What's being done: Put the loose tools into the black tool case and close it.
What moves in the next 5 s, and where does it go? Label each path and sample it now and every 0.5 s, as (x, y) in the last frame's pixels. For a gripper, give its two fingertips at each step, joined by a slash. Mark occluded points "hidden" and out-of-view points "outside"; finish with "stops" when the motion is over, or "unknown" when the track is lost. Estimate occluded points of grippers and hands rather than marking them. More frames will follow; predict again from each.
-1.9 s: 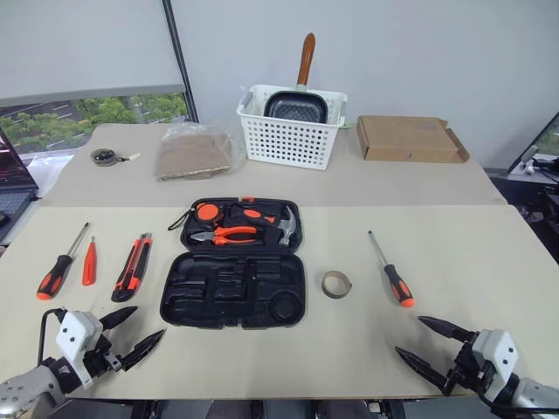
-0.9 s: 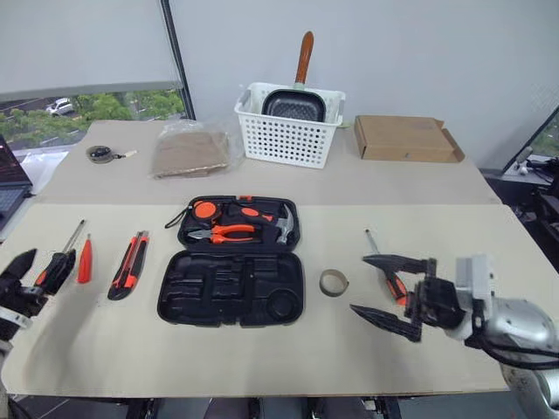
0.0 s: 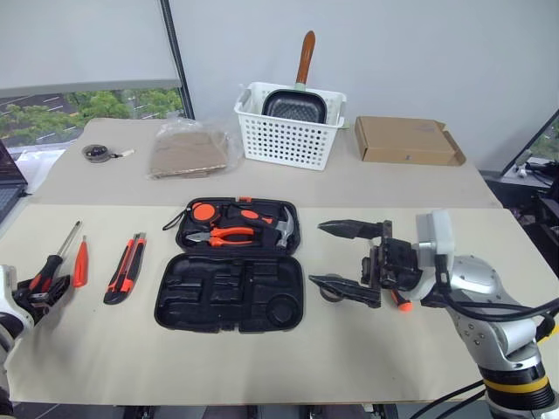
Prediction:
black and orange screwdriver: (57, 265) (35, 262) (194, 238) (223, 254) (226, 261) (220, 260) (215, 261) stops
left gripper: (33, 279)/(70, 276) (21, 279)/(45, 275) (175, 238)/(185, 254) (209, 245)/(209, 263) (212, 251)/(210, 270) (204, 251)/(201, 270) (198, 251)/(194, 271) (191, 247)/(188, 280) (199, 215)/(197, 259) (216, 236)/(220, 239) (215, 247)/(218, 251)
right gripper: (317, 226)/(308, 277) (318, 237)/(314, 292) (321, 230)/(320, 282) (328, 231)/(325, 282) (334, 234)/(327, 285) (333, 235)/(327, 285) (332, 237)/(326, 287) (330, 240)/(325, 290) (328, 242)/(322, 292) stops

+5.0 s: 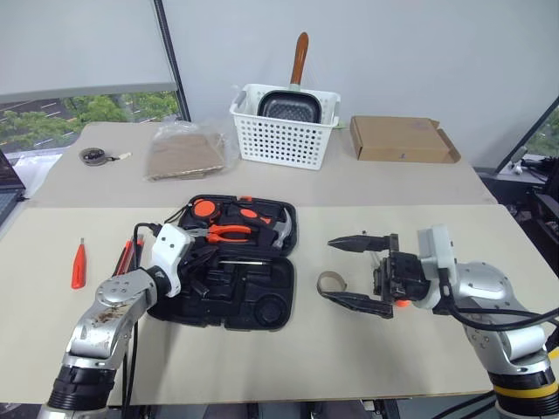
left gripper: (215, 247)/(218, 251) (213, 254)/(217, 257) (215, 256)/(218, 260) (217, 252)/(220, 256) (212, 243)/(216, 246) (224, 248)/(228, 252) (232, 253)/(235, 257) (234, 256)/(237, 259) (232, 256)/(236, 259) (238, 245)/(244, 258) (242, 251)/(238, 299)
right gripper: (327, 243)/(321, 293) (328, 244)/(321, 293) (328, 245)/(321, 294) (328, 245)/(321, 295) (328, 245)/(322, 295) (328, 244)/(322, 294) (328, 245)/(321, 295) (329, 245)/(322, 295) (350, 241)/(337, 283) (390, 264)/(365, 287) (399, 279)/(383, 288)

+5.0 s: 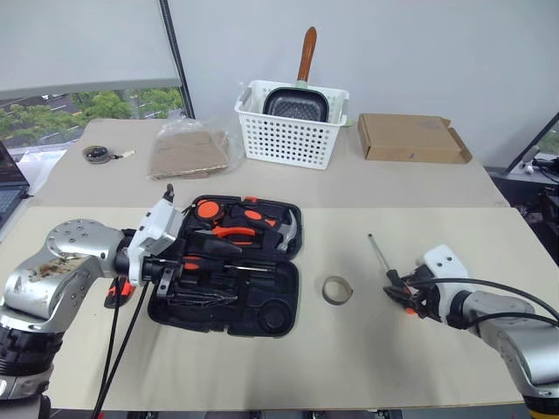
black and orange screwdriver: (394, 278) (371, 243) (297, 260) (242, 274) (243, 277) (246, 278) (246, 278) (240, 281) (239, 281) stops
red and black utility knife: (126, 270) (114, 276) stops
black tool case: (232, 268) (219, 268) stops
left gripper: (242, 251)/(238, 299) (224, 244)/(229, 285) (173, 250)/(188, 289) (135, 257)/(156, 294) (129, 261)/(149, 295) (126, 262)/(146, 296) (133, 260)/(151, 295) (139, 256)/(157, 290) (143, 256)/(161, 289) (142, 263)/(159, 296) (139, 263)/(156, 296)
right gripper: (399, 279)/(383, 288) (377, 244)/(369, 253) (302, 258)/(296, 269) (246, 269)/(241, 280) (241, 272)/(237, 283) (249, 249)/(239, 280) (293, 263)/(290, 271) (286, 271)/(283, 277) (238, 272)/(235, 278) (232, 277)/(229, 282) (219, 274)/(216, 279)

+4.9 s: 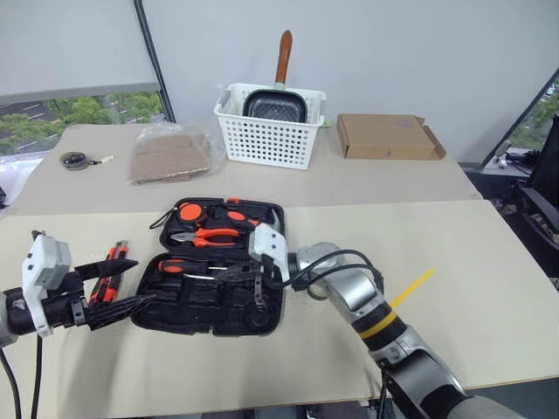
red voltage tester pen: hidden hidden (66, 271) (66, 271) (69, 269) (105, 266) (161, 262) (218, 257) (208, 274) (187, 283) (182, 285)
left gripper: (139, 263)/(156, 296) (138, 263)/(155, 296) (108, 252)/(135, 272) (54, 259)/(93, 265) (38, 271)/(81, 269) (80, 270)/(113, 270) (136, 261)/(156, 270) (193, 252)/(199, 269) (195, 264)/(195, 283) (181, 272)/(178, 291) (177, 275)/(173, 293)
right gripper: (216, 273)/(213, 278) (231, 276)/(228, 281) (227, 253)/(226, 261) (274, 227)/(272, 255) (314, 213)/(310, 253) (321, 211)/(317, 252) (324, 213)/(319, 254) (327, 214)/(322, 255) (333, 220)/(326, 263) (333, 222)/(326, 265) (331, 224)/(325, 268)

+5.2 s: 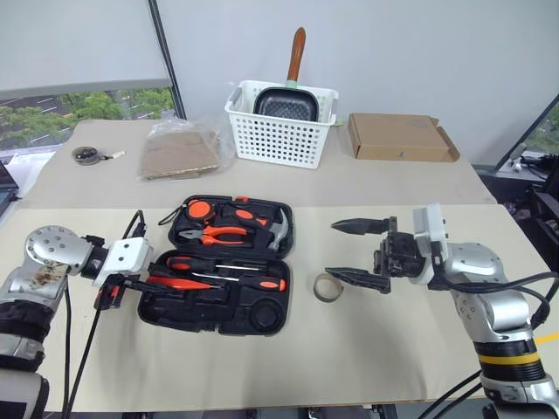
red voltage tester pen: (182, 284) (189, 283) (190, 282) (188, 278) (192, 277) stops
red and black utility knife: (114, 276) (114, 276) (114, 276) (114, 276) (114, 276) (121, 271) (121, 271) (121, 271) (121, 271) (119, 272) (115, 241)
left gripper: (177, 274)/(173, 292) (189, 274)/(186, 292) (191, 268)/(183, 298) (190, 241)/(183, 285) (201, 236)/(205, 241) (189, 261)/(194, 264) (187, 264)/(192, 267) (122, 230)/(140, 234) (58, 269)/(104, 264) (90, 267)/(131, 266) (99, 242)/(130, 244)
right gripper: (331, 225)/(325, 270) (331, 225)/(324, 269) (330, 224)/(322, 268) (326, 228)/(320, 271) (325, 230)/(319, 274) (322, 234)/(319, 278) (323, 232)/(320, 277) (321, 228)/(318, 273) (319, 222)/(317, 264) (323, 219)/(322, 262) (323, 217)/(321, 261)

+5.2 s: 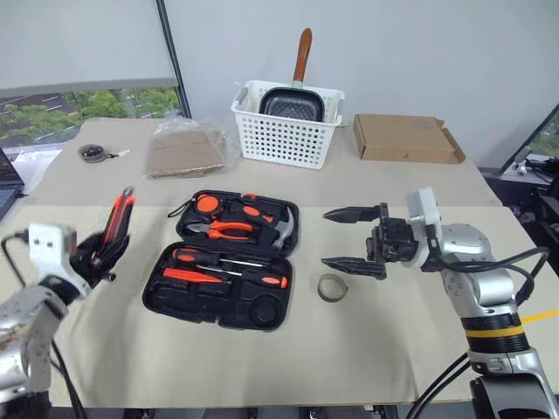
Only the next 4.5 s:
red and black utility knife: (114, 229) (164, 257) (189, 297) (191, 300) (191, 305) stops
left gripper: (103, 232)/(129, 235) (154, 252)/(162, 272) (180, 286)/(175, 313) (184, 282)/(176, 312) (198, 252)/(188, 295) (210, 263)/(214, 267) (201, 284)/(207, 286) (201, 284)/(206, 287) (202, 288)/(207, 291) (205, 289)/(210, 292)
right gripper: (322, 216)/(321, 260) (325, 217)/(322, 261) (327, 217)/(323, 262) (328, 218)/(323, 261) (329, 220)/(324, 263) (331, 222)/(328, 267) (324, 224)/(324, 268) stops

